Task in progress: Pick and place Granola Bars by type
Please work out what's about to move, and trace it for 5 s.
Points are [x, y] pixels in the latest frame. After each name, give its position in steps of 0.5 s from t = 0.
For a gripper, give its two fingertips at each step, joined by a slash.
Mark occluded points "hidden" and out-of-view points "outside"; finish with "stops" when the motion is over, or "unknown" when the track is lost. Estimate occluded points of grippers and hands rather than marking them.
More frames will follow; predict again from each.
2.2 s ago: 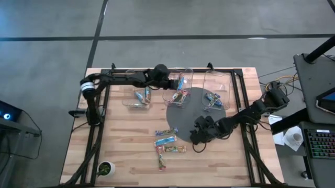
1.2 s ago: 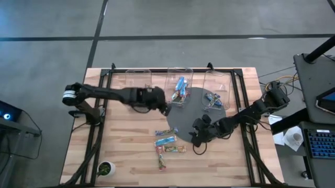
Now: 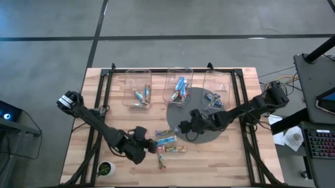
red-ended granola bar: [161, 158] [161, 158] [161, 158] [161, 158] [161, 154] [161, 150] [162, 144] [164, 139] [164, 138] stops
robot's left gripper: [152, 141]/[157, 143] [157, 157]/[162, 158] [159, 160]/[165, 161] [160, 158]/[165, 159] [155, 154]/[159, 154] [161, 148]/[162, 148] [161, 140]/[162, 141] [162, 136]/[163, 137] [164, 137]/[164, 138] [166, 136]/[166, 137] [166, 134]/[167, 136]
robot's right gripper: [178, 125]/[183, 125] [181, 133]/[185, 130] [181, 133]/[185, 130] [181, 132]/[185, 129] [181, 132]/[185, 129] [176, 132]/[179, 129] [170, 137]/[172, 134] [166, 138]/[169, 135] [166, 135]/[170, 132] stops

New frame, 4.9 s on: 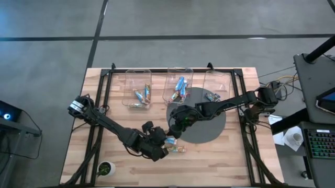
red-ended granola bar: [166, 137] hidden [176, 98] [176, 95] stops
robot's left gripper: [166, 135]/[167, 136] [158, 133]/[161, 136] [149, 139]/[152, 141] [150, 138]/[154, 140] [151, 137]/[154, 139] [156, 132]/[159, 134] [163, 130]/[166, 132] [163, 127]/[167, 131] [162, 126]/[164, 131] [161, 131]/[164, 136] [160, 129]/[162, 132]
robot's right gripper: [167, 135]/[169, 133] [168, 132]/[169, 131] [177, 104]/[178, 103] [182, 81]/[183, 80] [177, 91]/[182, 86] [188, 112]/[192, 106] [194, 114]/[198, 108] [195, 123]/[199, 116] [197, 128]/[201, 122] [196, 128]/[201, 121] [195, 124]/[200, 118]

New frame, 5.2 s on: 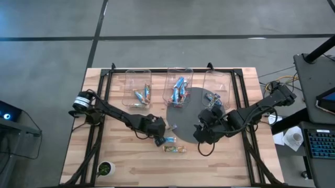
purple-ended granola bar: [166, 129] [174, 133] [178, 134] [177, 133] [178, 132] [179, 132] [179, 131] [179, 130] [179, 126] [180, 126] hidden
robot's left gripper: [162, 131]/[162, 132] [171, 140]/[171, 141] [174, 136]/[174, 137] [175, 133]/[175, 134] [175, 134]/[175, 135] [176, 134]/[176, 134] [176, 133]/[176, 134] [176, 133]/[176, 133] [177, 127]/[178, 128] [174, 128]/[175, 130] [166, 122]/[168, 125]
robot's right gripper: [195, 125]/[199, 119] [189, 132]/[189, 125] [189, 132]/[189, 125] [193, 132]/[193, 120] [190, 132]/[191, 118] [186, 131]/[186, 119] [183, 131]/[183, 121] [183, 129]/[182, 121] [183, 127]/[183, 122] [184, 125]/[184, 125] [196, 112]/[196, 111]

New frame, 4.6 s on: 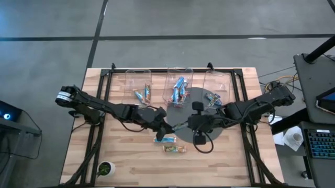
purple-ended granola bar: [180, 126] hidden [213, 97] hidden hidden hidden hidden [214, 95] stops
robot's left gripper: [173, 128]/[174, 130] [166, 122]/[167, 125] [167, 123]/[168, 125] [166, 123]/[168, 126] [166, 122]/[167, 125] [162, 125]/[164, 127] [159, 132]/[161, 134] [158, 137]/[160, 140] [159, 137]/[161, 140] [163, 137]/[164, 141] [163, 132]/[165, 137]
robot's right gripper: [184, 125]/[184, 124] [203, 105]/[204, 104] [224, 85]/[225, 85] [224, 85]/[224, 85] [218, 89]/[221, 87] [206, 104]/[210, 98] [197, 119]/[199, 112] [196, 124]/[199, 118] [197, 130]/[199, 124] stops

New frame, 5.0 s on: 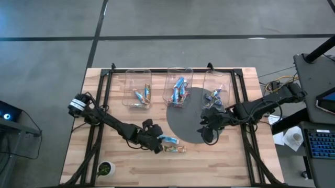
blue granola bar: [168, 139] [168, 138] [168, 137] [167, 134] [157, 117] [147, 101] [141, 91] stops
robot's left gripper: [163, 132]/[165, 137] [163, 133]/[164, 139] [164, 136]/[165, 142] [163, 137]/[164, 140] [143, 101]/[145, 101] [130, 91]/[133, 91] [135, 93]/[140, 94] [159, 118]/[162, 123] [169, 142]/[171, 148] [170, 147]/[171, 153] [169, 145]/[170, 150]

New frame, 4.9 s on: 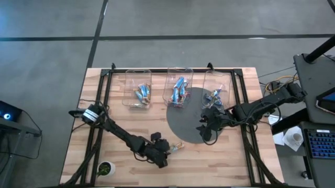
orange and green granola bar: [174, 148] [172, 137] [150, 109] [139, 93] [142, 95] stops
robot's left gripper: [169, 146]/[171, 152] [167, 139]/[168, 140] [138, 96]/[139, 97] [139, 93]/[141, 93] [145, 94]/[150, 95] [155, 114]/[157, 118] [152, 111]/[151, 114] [140, 100]/[139, 104] [136, 99]/[135, 102] [135, 100]/[135, 103] [128, 97]/[128, 101]
robot's right gripper: [196, 128]/[199, 122] [197, 128]/[200, 122] [197, 127]/[200, 121] [197, 126]/[200, 120] [196, 126]/[200, 120] [191, 132]/[192, 127] [201, 122]/[200, 117] [213, 116]/[211, 111] stops

